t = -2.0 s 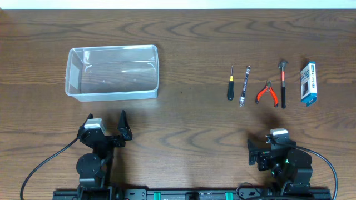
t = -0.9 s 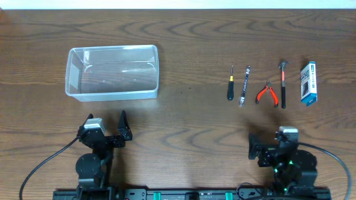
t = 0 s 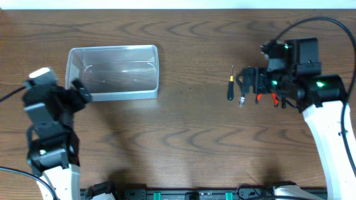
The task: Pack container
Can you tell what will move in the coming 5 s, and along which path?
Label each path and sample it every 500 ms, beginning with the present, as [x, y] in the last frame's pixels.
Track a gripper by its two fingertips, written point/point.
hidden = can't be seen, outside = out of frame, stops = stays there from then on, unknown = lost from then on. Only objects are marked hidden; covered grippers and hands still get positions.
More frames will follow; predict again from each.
clear plastic container: [112, 73] [112, 73] [112, 73] [112, 73] [112, 73] [113, 74] [118, 76] [131, 78] [151, 77] [162, 73] [168, 67]
robot's left gripper: [47, 88]/[79, 75] outside/[21, 93] outside/[25, 100] [10, 126]/[34, 105] [13, 127]/[37, 106] stops
robot's right gripper: [236, 77]/[264, 77] [186, 68]/[212, 61] [161, 75]/[183, 70] [149, 60]/[170, 58] [142, 75]/[162, 72] [151, 80]/[163, 78] [159, 79]/[159, 79] [182, 78]/[182, 78] [197, 81]/[197, 81] [215, 79]/[215, 79] [216, 70]/[216, 70]

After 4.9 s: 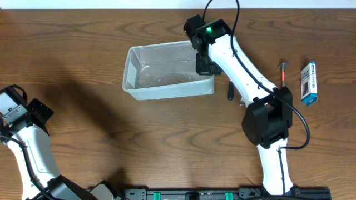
clear plastic container: [169, 71] [166, 51] [179, 54] [181, 72] [171, 76] [171, 79] stops
robot's right gripper: [216, 72]/[216, 72] [216, 48]/[216, 48] [236, 52]/[236, 52] [234, 74]/[234, 74] [215, 85]/[215, 85] [211, 88]/[216, 89] [212, 79]/[230, 81] [309, 54]/[337, 67] [304, 75]/[331, 83] [298, 86]/[311, 91] [300, 90]/[303, 92]

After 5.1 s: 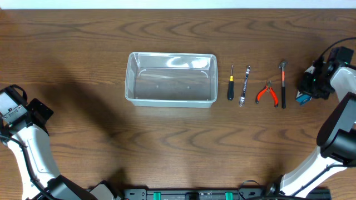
blue and white box: [308, 84] [305, 44] [226, 42] [207, 62] hidden hidden hidden [206, 70] [203, 77] [203, 81] [205, 86]
robot's right gripper: [301, 89]/[304, 91] [298, 39]/[302, 39] [206, 54]/[210, 54] [191, 73]/[194, 73] [196, 74]/[199, 75] [198, 77]/[201, 77] [199, 76]/[202, 76] [204, 76]/[208, 76] [193, 89]/[197, 89] [198, 91]/[202, 92] [202, 91]/[206, 92]

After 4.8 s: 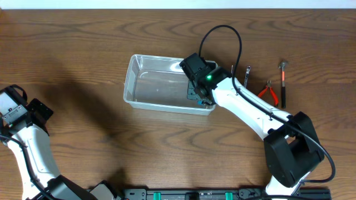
small hammer with orange and black handle: [283, 84] [283, 84] hidden hidden [283, 84] [282, 84] [279, 84] [275, 83] [237, 72] [206, 63] hidden
red-handled pliers: [268, 94] [268, 94] [268, 94] [268, 94] [268, 94] [267, 94] [263, 93] [260, 92] stops
robot's right gripper: [200, 92]/[203, 92] [200, 90]/[211, 92] [198, 83]/[213, 85] [279, 45]/[304, 57] [280, 62]/[305, 64] [271, 72]/[289, 75] [271, 74]/[281, 76] [276, 76]/[276, 76] [274, 43]/[275, 43] [173, 63]/[173, 62] [159, 62]/[159, 61]

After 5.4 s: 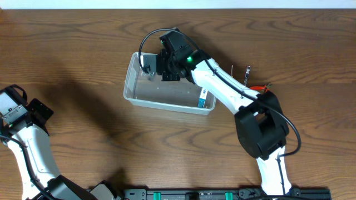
small hammer with orange and black handle: [155, 77] [154, 92] [169, 93] stops
red-handled pliers: [260, 92] [260, 92] [260, 92] [260, 92] [260, 92] [260, 92] [260, 92] [263, 94] [247, 59] [212, 52] [174, 81]
robot's right gripper: [156, 69]/[156, 65] [158, 67]/[158, 65] [153, 77]/[158, 63] [170, 51]/[186, 36] [276, 58]/[293, 65] [261, 95]/[275, 102] [261, 97]/[270, 103] [266, 102]/[266, 102] [273, 65]/[273, 65] [187, 71]/[188, 71] [181, 77]/[183, 72]

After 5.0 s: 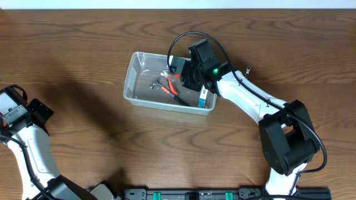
silver wrench: [245, 86] [245, 86] [245, 86] [245, 86] [245, 86] [238, 77] [219, 57] [201, 37] [164, 70] [162, 81] [160, 91]
robot's right gripper: [181, 77]/[183, 72] [201, 58]/[216, 47] [252, 73]/[268, 77] [240, 87]/[253, 92] [240, 90]/[249, 94] [241, 92]/[245, 94] [243, 93]/[243, 93] [195, 57]/[195, 56] [162, 78]/[162, 78] [164, 90]/[165, 84] [200, 51]/[217, 37]

